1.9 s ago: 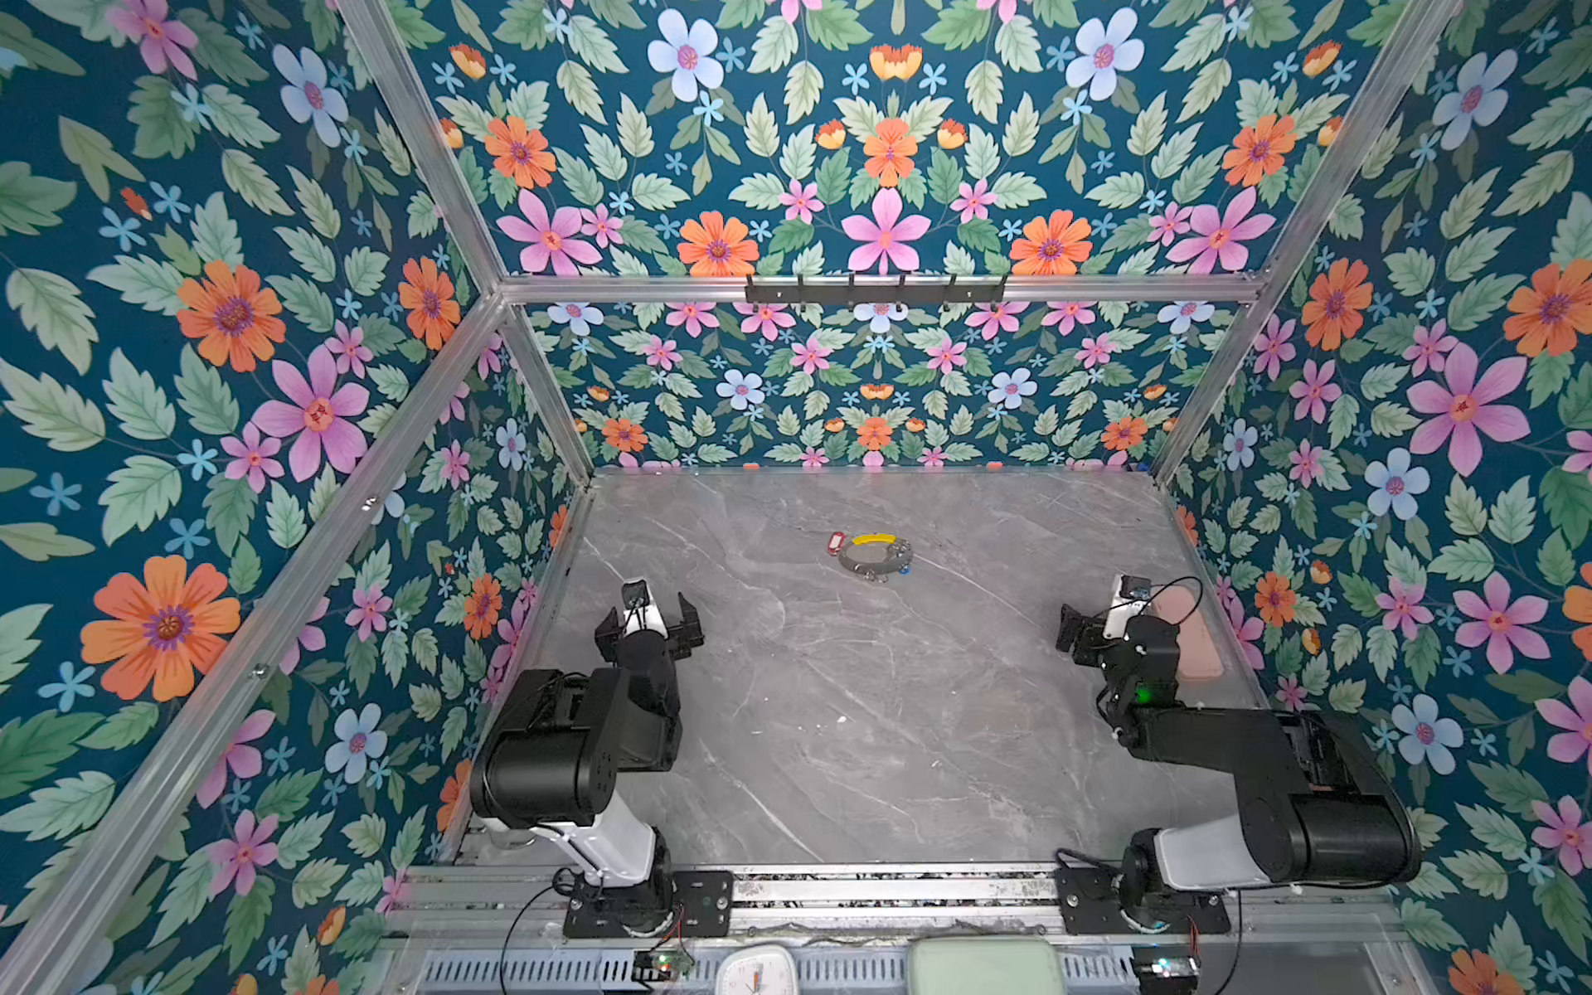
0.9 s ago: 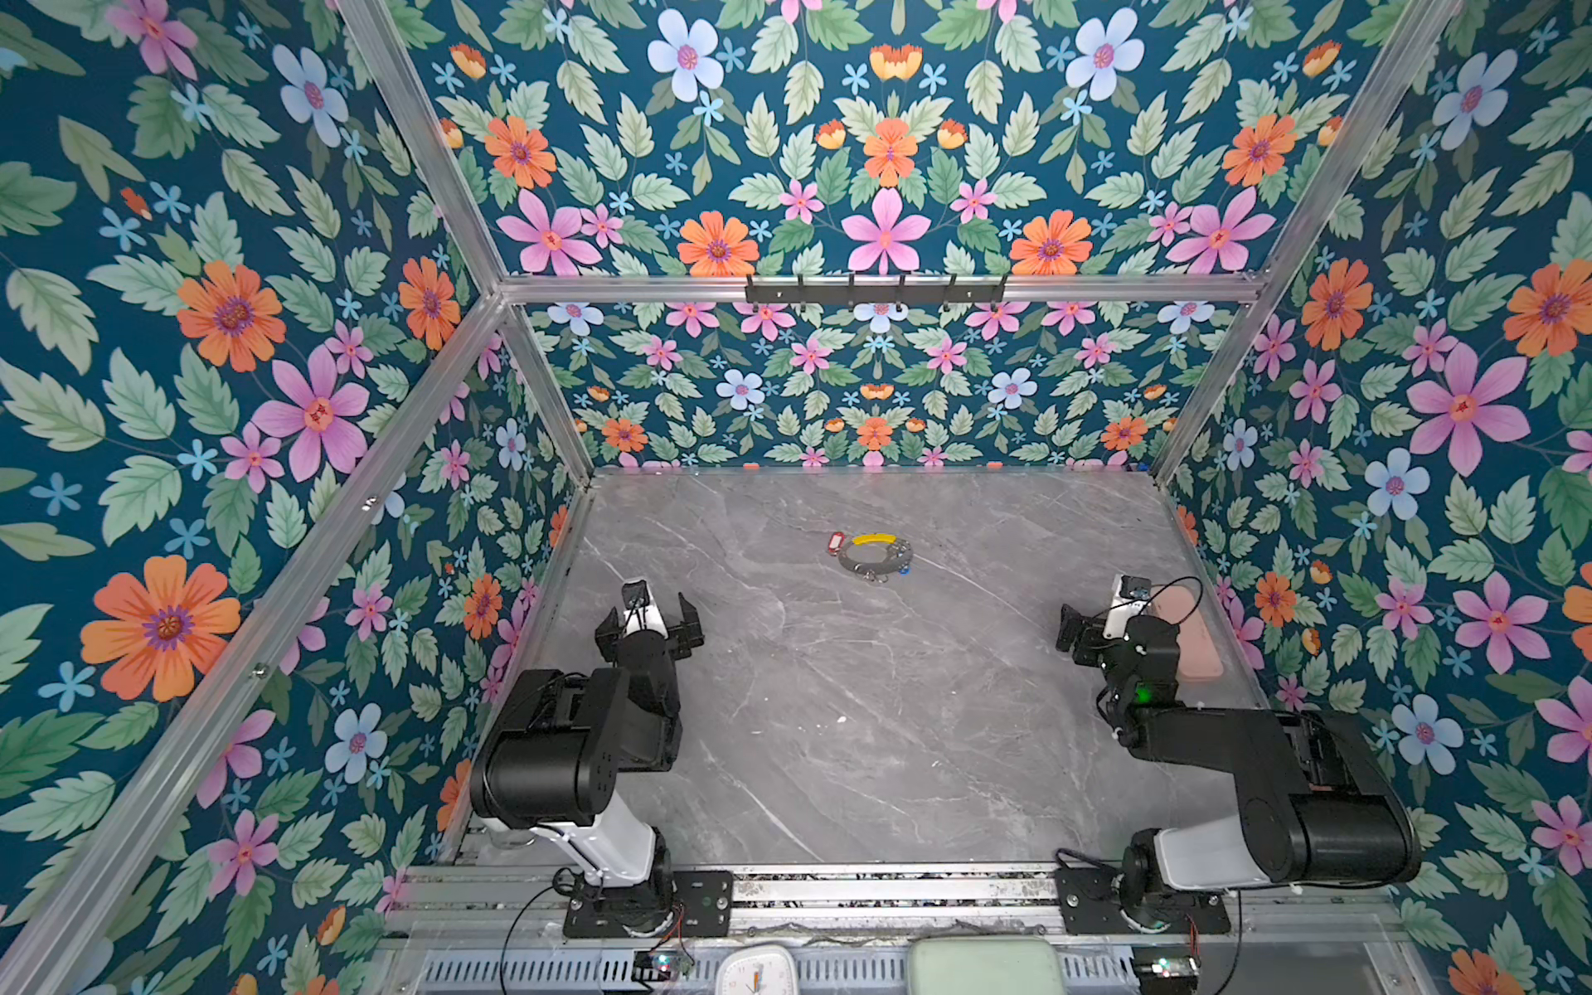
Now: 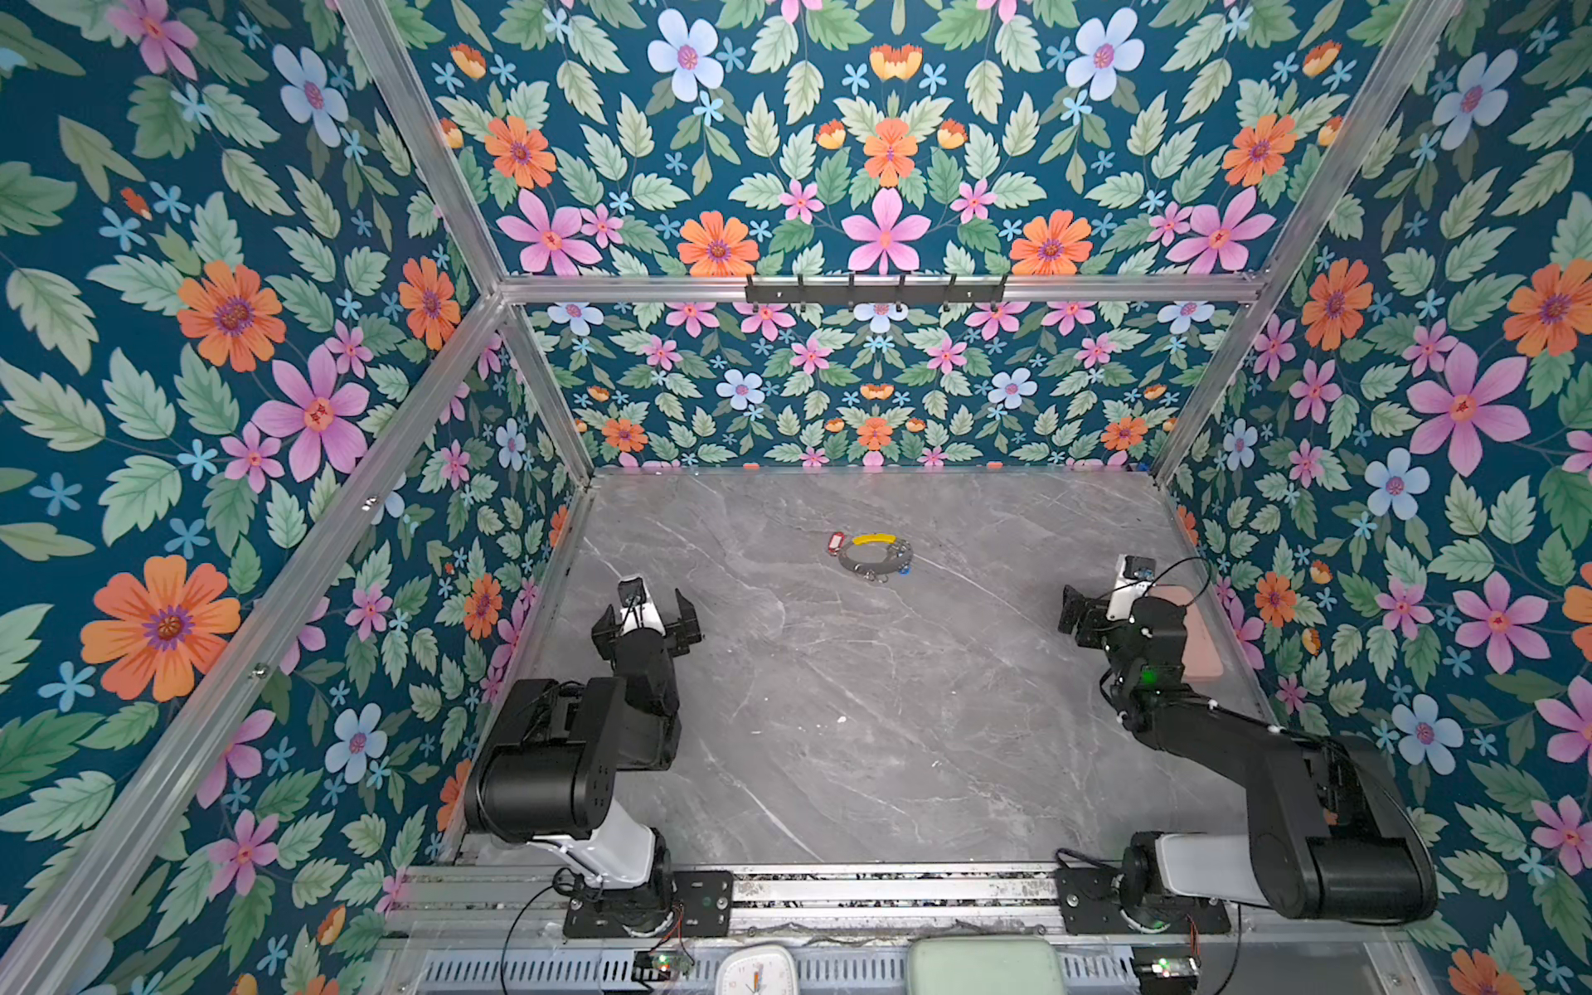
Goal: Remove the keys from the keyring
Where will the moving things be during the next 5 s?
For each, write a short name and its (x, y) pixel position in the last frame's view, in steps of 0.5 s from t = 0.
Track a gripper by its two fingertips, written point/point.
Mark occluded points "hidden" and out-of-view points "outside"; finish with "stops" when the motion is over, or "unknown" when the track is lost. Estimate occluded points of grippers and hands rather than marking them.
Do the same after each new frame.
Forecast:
metal keyring with yellow grip and tagged keys: (871, 555) (871, 555) (871, 555) (871, 555) (871, 555) (870, 555) (868, 556) (868, 560) (866, 590) (843, 614) hidden
robot's left gripper: (609, 606)/(671, 592) (574, 586)/(630, 547) (630, 590)/(670, 554) (707, 607)/(737, 586) (722, 621)/(752, 602) (726, 626)/(756, 608) (727, 626)/(757, 608) (730, 625)/(759, 608) (744, 621)/(770, 604) (790, 622)/(806, 603) (797, 625)/(811, 604)
robot's right gripper: (1068, 589)/(1127, 597) (1068, 548)/(1126, 571) (1000, 567)/(1048, 587) (890, 559)/(923, 562) (857, 563)/(884, 561) (859, 565)/(876, 562) (867, 571)/(875, 569) (881, 573)/(881, 572) (882, 574)/(883, 574) (855, 592)/(855, 592) (825, 603)/(825, 602)

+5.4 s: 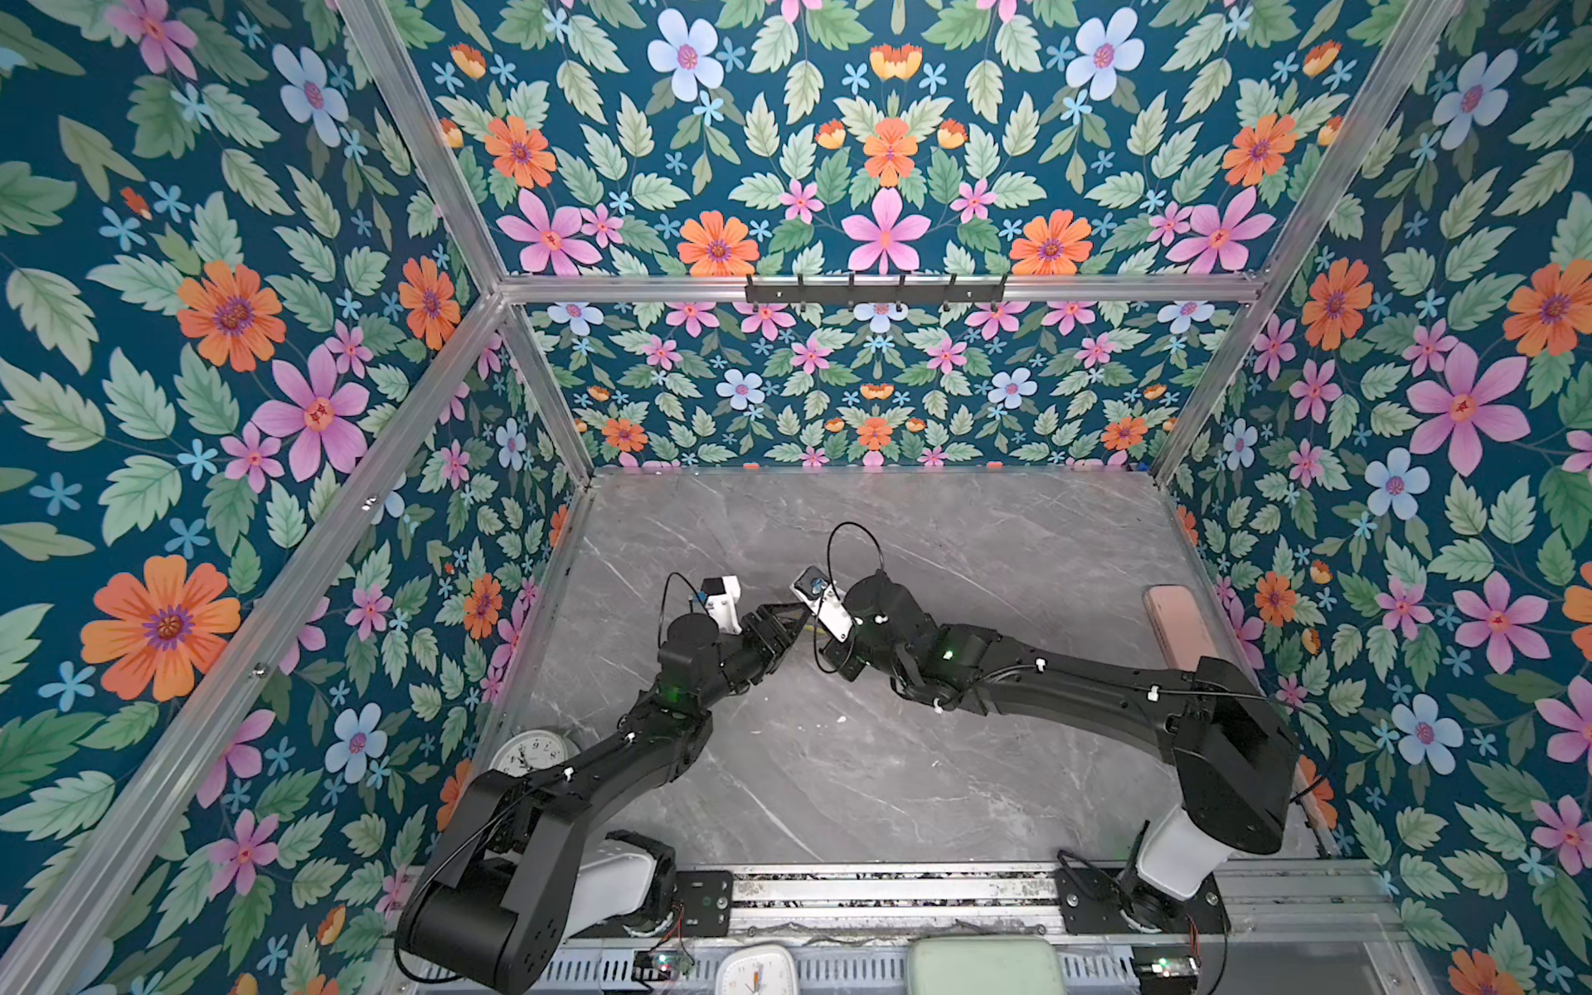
metal keyring with yellow grip and tagged keys: hidden hidden hidden (811, 595) (821, 591) (812, 577) (815, 582) (839, 607) (854, 621) stops
robot's left gripper: (797, 622)/(808, 605) (790, 617)/(798, 603) (794, 604)/(794, 604) (791, 594)/(791, 593) (800, 582)/(800, 582) (801, 559)/(801, 559) (803, 580)/(803, 580) (828, 606)/(829, 606) (844, 619)/(844, 619) (842, 617)/(842, 617) (807, 597)/(832, 610)
robot's right gripper: (821, 617)/(822, 617) (816, 630)/(817, 629) (815, 633)/(816, 633) (839, 618)/(859, 595) (903, 600)/(933, 580) (908, 616)/(937, 596) (891, 612)/(917, 592) (863, 602)/(882, 577) (863, 619)/(878, 589) (869, 615)/(872, 606) (869, 618)/(869, 616)

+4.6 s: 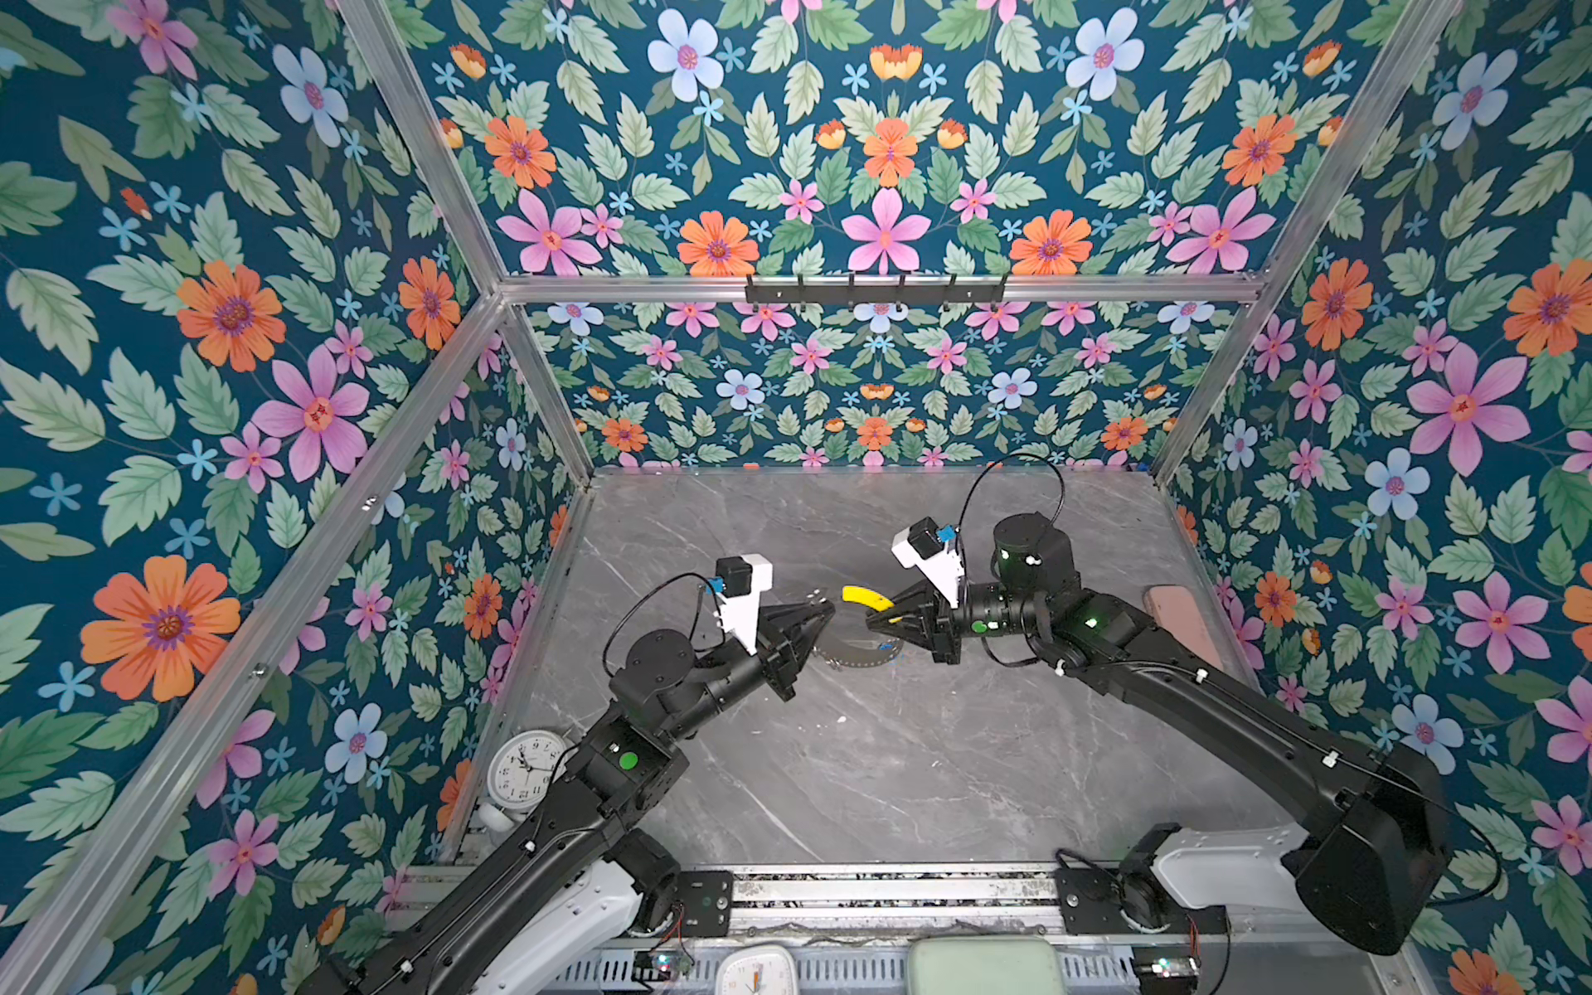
metal keyring with yellow grip and tagged keys: (858, 627) (860, 608) (866, 572) (861, 556) (854, 553) (860, 556) (856, 561) (856, 557) (841, 570) (856, 632) (858, 657)
robot's left gripper: (835, 608)/(838, 610) (793, 597)/(824, 610) (799, 594)/(826, 605) (819, 581)/(826, 587) (825, 575)/(825, 575) (825, 577)/(825, 577) (827, 580)/(831, 583) (828, 576)/(828, 576) (817, 585)/(817, 585) (826, 639)/(826, 639) (827, 668)/(827, 668)
robot's right gripper: (868, 620)/(869, 617) (869, 609)/(870, 608) (879, 572)/(880, 571) (872, 562)/(873, 562) (861, 565)/(862, 564) (868, 583)/(869, 582) (859, 585)/(859, 585) (859, 583)/(861, 581) (924, 589)/(938, 578) (925, 634)/(937, 616) (920, 641)/(929, 616)

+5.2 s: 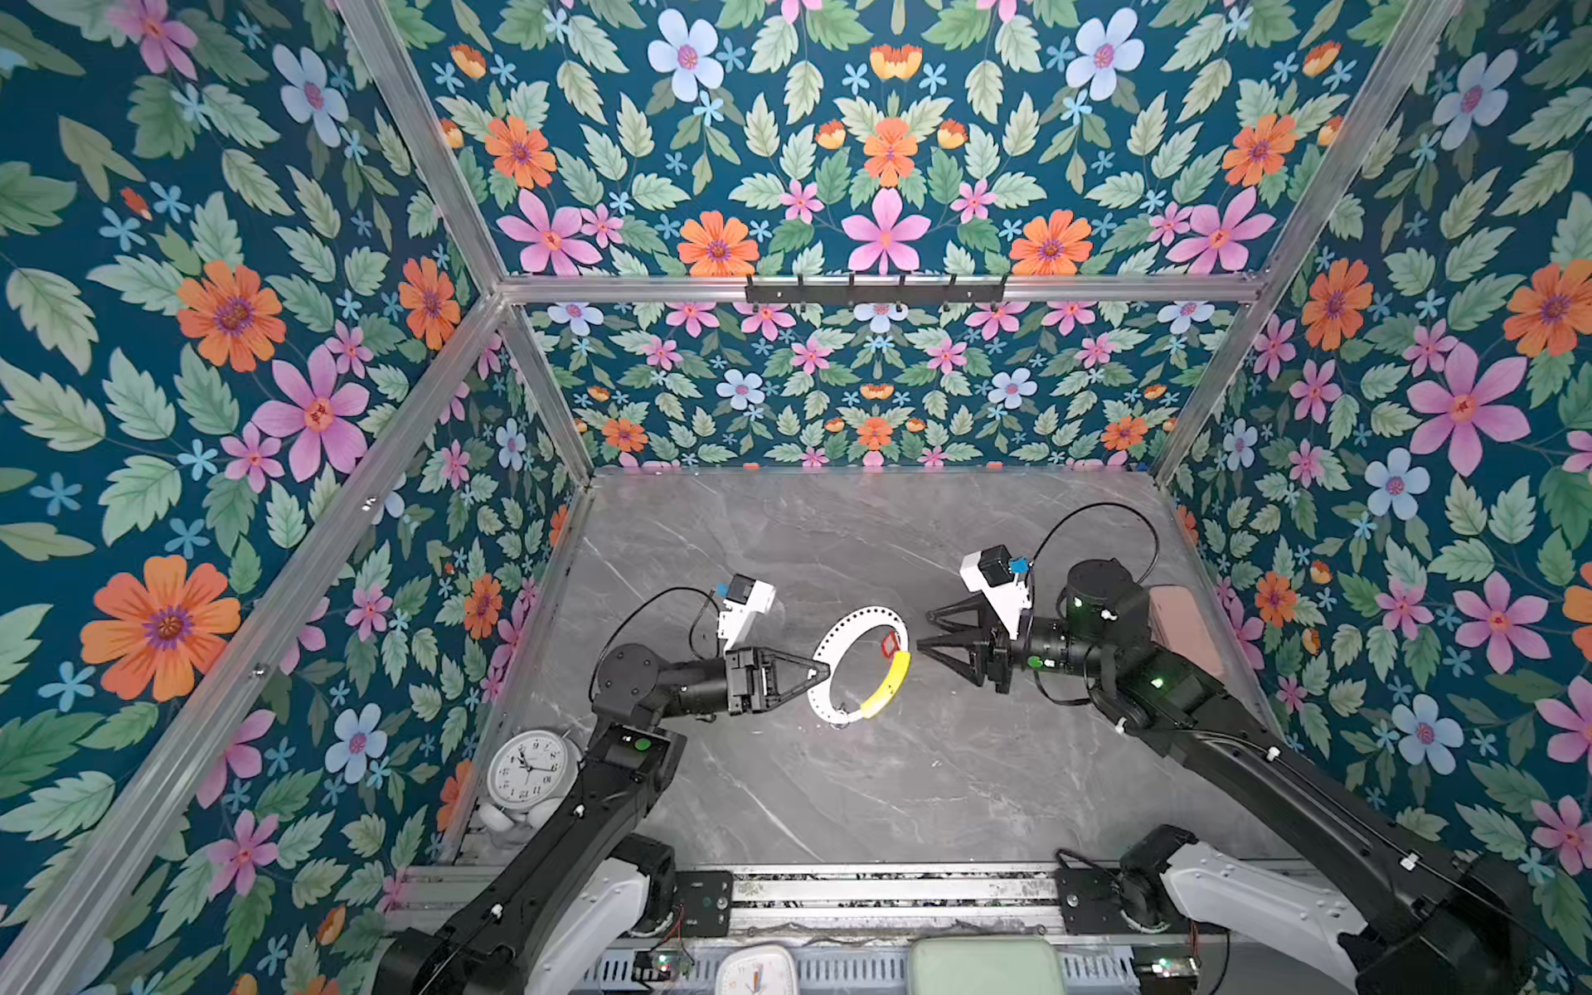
metal keyring with yellow grip and tagged keys: (858, 667) (861, 667) (862, 670) (865, 671) (876, 655) (899, 638) (904, 661) stops
robot's left gripper: (827, 669)/(827, 669) (829, 668)/(829, 668) (831, 675)/(831, 675) (831, 676)/(831, 676) (826, 659)/(823, 656) (779, 593)/(794, 601) (831, 603)/(839, 615) (879, 619)/(883, 629) (888, 624)/(890, 632) stops
robot's right gripper: (918, 643)/(927, 619) (903, 646)/(912, 618) (903, 631)/(909, 610) (909, 626)/(910, 624) (911, 607)/(911, 606) (914, 590)/(914, 589) (900, 614)/(900, 613) (897, 627)/(897, 626) (898, 628)/(898, 628) (895, 629)/(895, 629) (901, 635)/(904, 616)

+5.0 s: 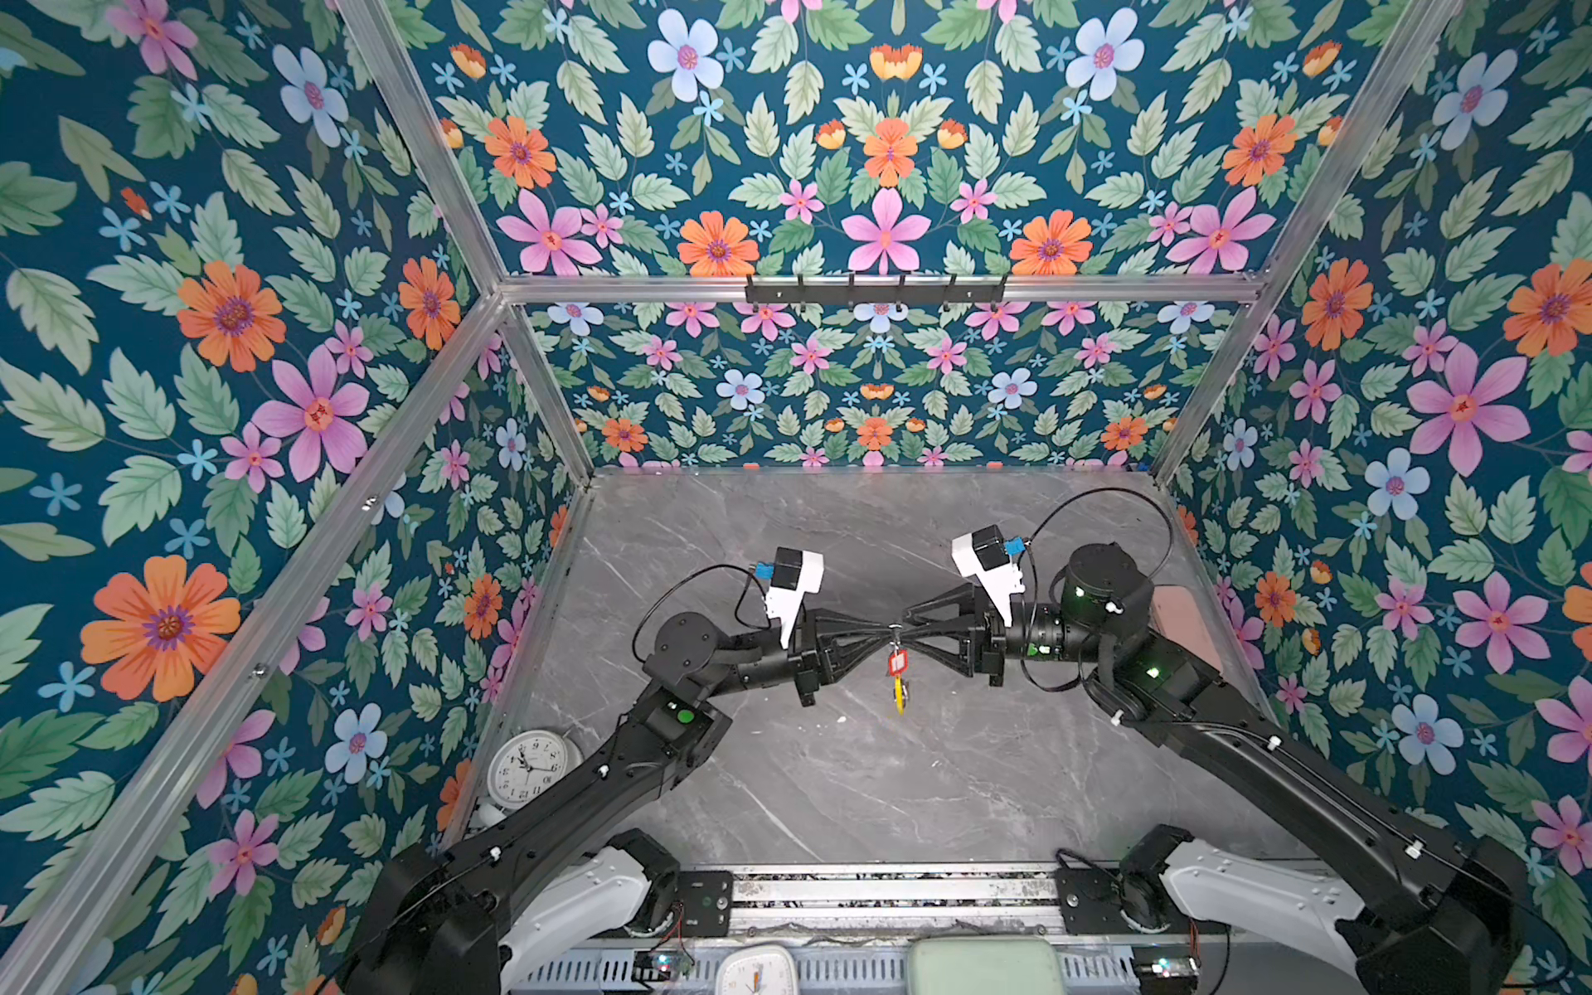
robot's left gripper: (889, 629)/(889, 629) (886, 619)/(886, 619) (880, 611)/(880, 611) (869, 607)/(869, 607) (877, 622)/(878, 622) (885, 643)/(885, 643) (883, 640)/(883, 641) (876, 629)/(885, 647) (890, 644)/(897, 661) (893, 653)/(898, 666) (883, 646)/(885, 658)
robot's right gripper: (901, 635)/(904, 616) (929, 623)/(942, 593) (915, 629)/(927, 604) (923, 619)/(943, 596) (917, 622)/(927, 601) (897, 643)/(895, 627) (894, 641)/(893, 637) (898, 641)/(898, 640) (906, 648)/(906, 647) stops

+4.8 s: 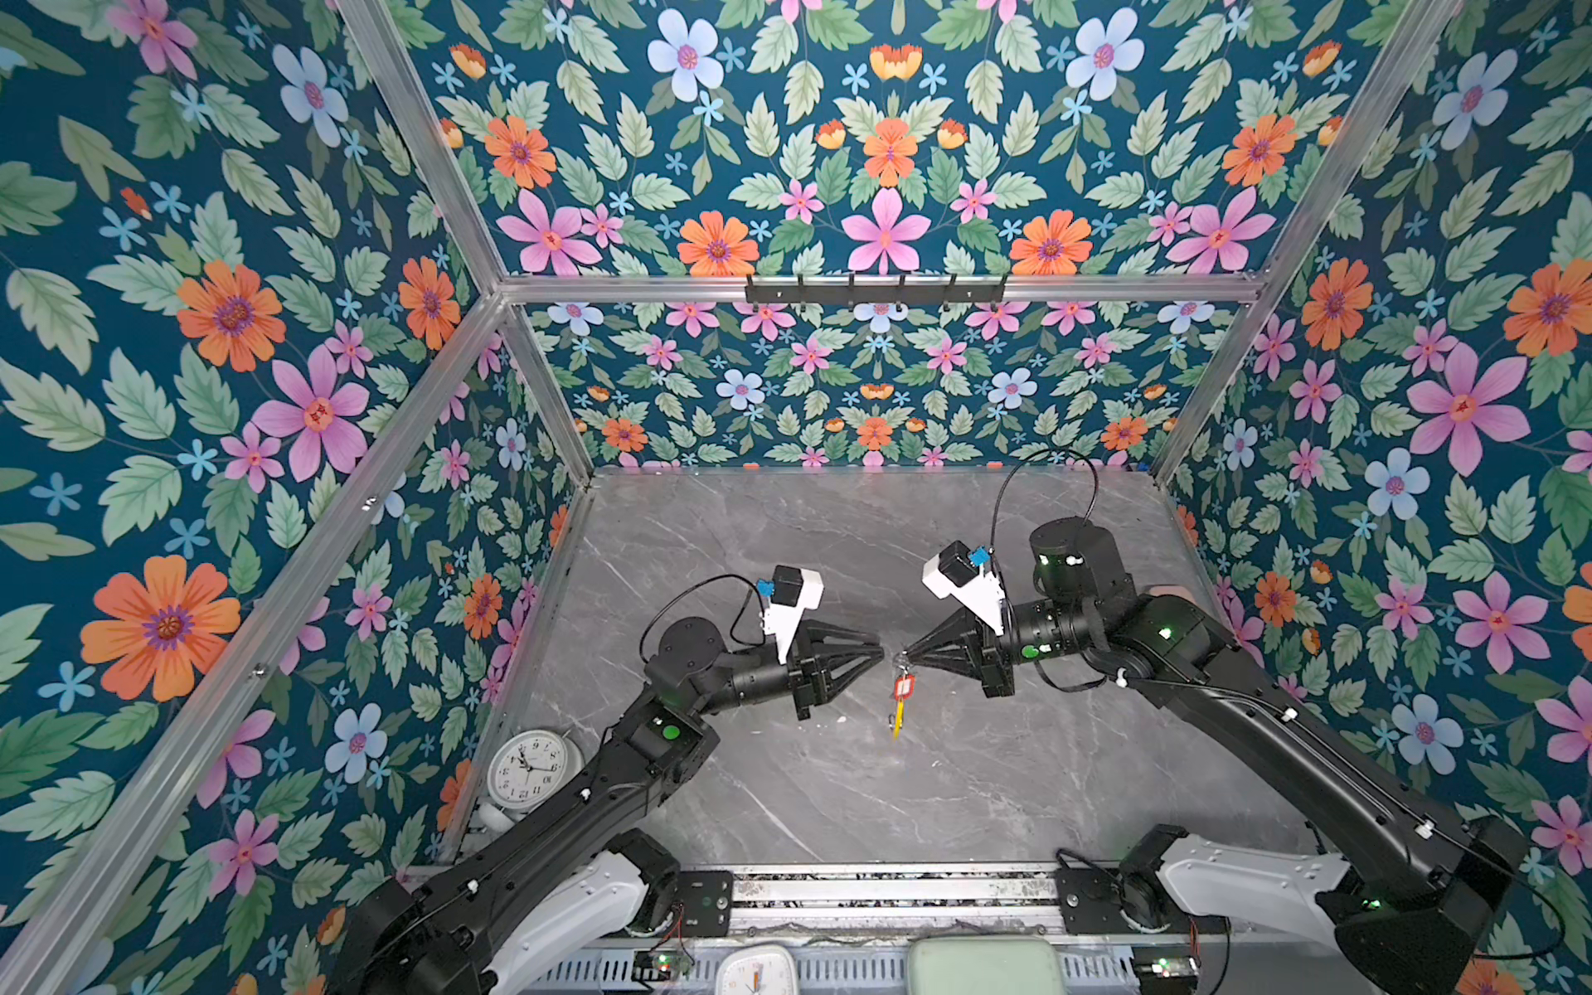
metal keyring with yellow grip and tagged keys: (900, 696) (886, 692) (888, 704) (885, 684) (883, 673) (878, 659) (878, 659) (884, 689) stops
robot's left gripper: (878, 641)/(882, 652) (887, 648)/(889, 658) (888, 652)/(889, 652) (884, 641)/(884, 641) (872, 621)/(872, 621) (870, 615)/(870, 615) (866, 609)/(869, 622) (854, 619)/(859, 636) (873, 627)/(876, 641) (887, 640)/(889, 650) (867, 618)/(876, 632)
robot's right gripper: (909, 656)/(909, 656) (901, 655)/(901, 654) (899, 652)/(899, 651) (899, 652)/(904, 629) (901, 615)/(903, 600) (888, 617)/(888, 610) (888, 615)/(888, 614) (897, 637)/(897, 636) (901, 651)/(901, 650) stops

